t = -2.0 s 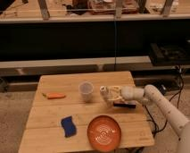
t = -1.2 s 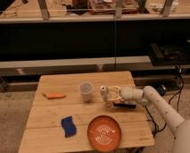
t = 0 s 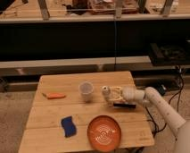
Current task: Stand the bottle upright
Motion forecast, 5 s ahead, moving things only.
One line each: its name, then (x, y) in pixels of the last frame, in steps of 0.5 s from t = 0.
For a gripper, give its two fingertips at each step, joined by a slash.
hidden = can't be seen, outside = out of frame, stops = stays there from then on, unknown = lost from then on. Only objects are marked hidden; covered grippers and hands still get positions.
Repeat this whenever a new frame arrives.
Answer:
small clear bottle with white cap: (107, 97) (108, 97) (109, 97) (109, 97) (109, 97) (110, 97) (110, 97) stops
robot gripper: (107, 90)/(107, 100) (107, 90)/(107, 100) (108, 90)/(108, 100) (108, 90)/(109, 100) (109, 90)/(109, 100) (109, 91)/(110, 100) (110, 91)/(110, 101) (110, 91)/(111, 101) (111, 91)/(111, 101) stops

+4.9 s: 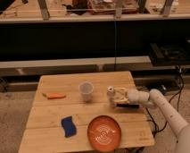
robot gripper: (112, 91)/(112, 101) (112, 88)/(112, 100) (113, 88)/(112, 100) (114, 88)/(113, 100) (115, 89)/(113, 100) (114, 89)/(113, 100) (113, 89)/(112, 101) (112, 89)/(112, 101) (112, 89)/(112, 101) (113, 85)/(112, 104) (114, 84)/(114, 105)

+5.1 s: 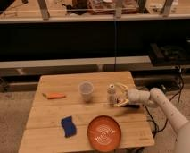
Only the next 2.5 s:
robot gripper: (115, 84)/(115, 105) (116, 82)/(116, 104) (118, 80)/(119, 103) stops

